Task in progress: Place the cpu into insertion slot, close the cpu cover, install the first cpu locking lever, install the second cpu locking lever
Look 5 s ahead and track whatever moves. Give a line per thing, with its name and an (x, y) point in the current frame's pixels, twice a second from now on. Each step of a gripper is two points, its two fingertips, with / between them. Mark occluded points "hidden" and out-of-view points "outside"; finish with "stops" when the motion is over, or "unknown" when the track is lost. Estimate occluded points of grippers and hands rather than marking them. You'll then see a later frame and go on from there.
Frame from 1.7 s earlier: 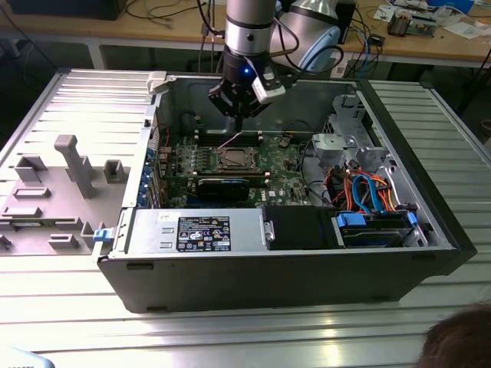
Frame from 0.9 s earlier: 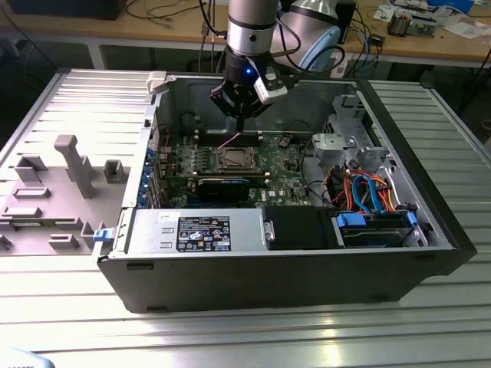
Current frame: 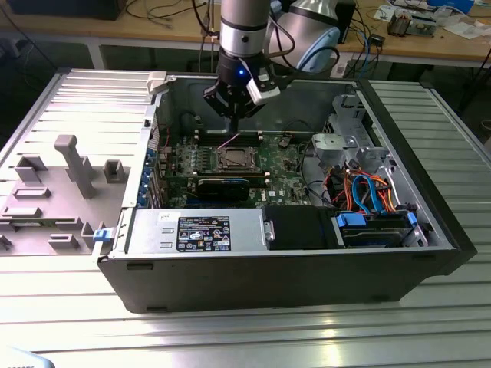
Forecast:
gripper: (233, 131)/(232, 131) (231, 133)/(231, 133) (229, 136)/(228, 136) (228, 139)/(228, 139) (228, 140)/(227, 140) (228, 140)/(228, 140) (232, 142)/(232, 142) (236, 143)/(236, 143) (238, 144)/(238, 144) stops

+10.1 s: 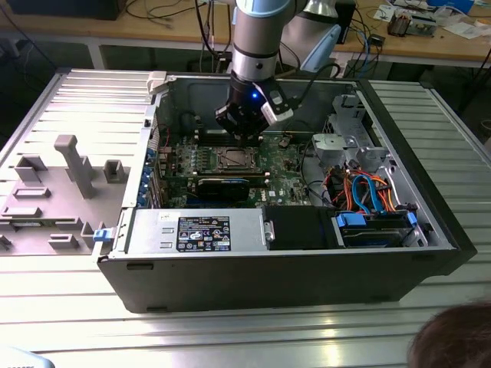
gripper: (242, 146)/(242, 147) (242, 146)/(242, 146) (242, 146)/(242, 146) (242, 145)/(242, 145) (242, 144)/(242, 144) (242, 143)/(242, 143) (243, 141)/(242, 141) (243, 140)/(242, 140) (243, 138)/(243, 138) stops

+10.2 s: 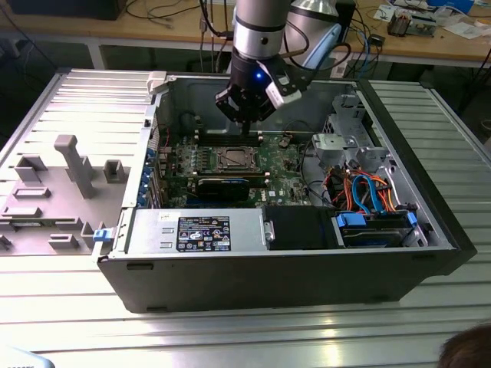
gripper: (244, 136)/(244, 136) (244, 138)/(244, 138) (245, 140)/(244, 140) (245, 142)/(245, 142) (245, 144)/(245, 144) (245, 146)/(245, 146) stops

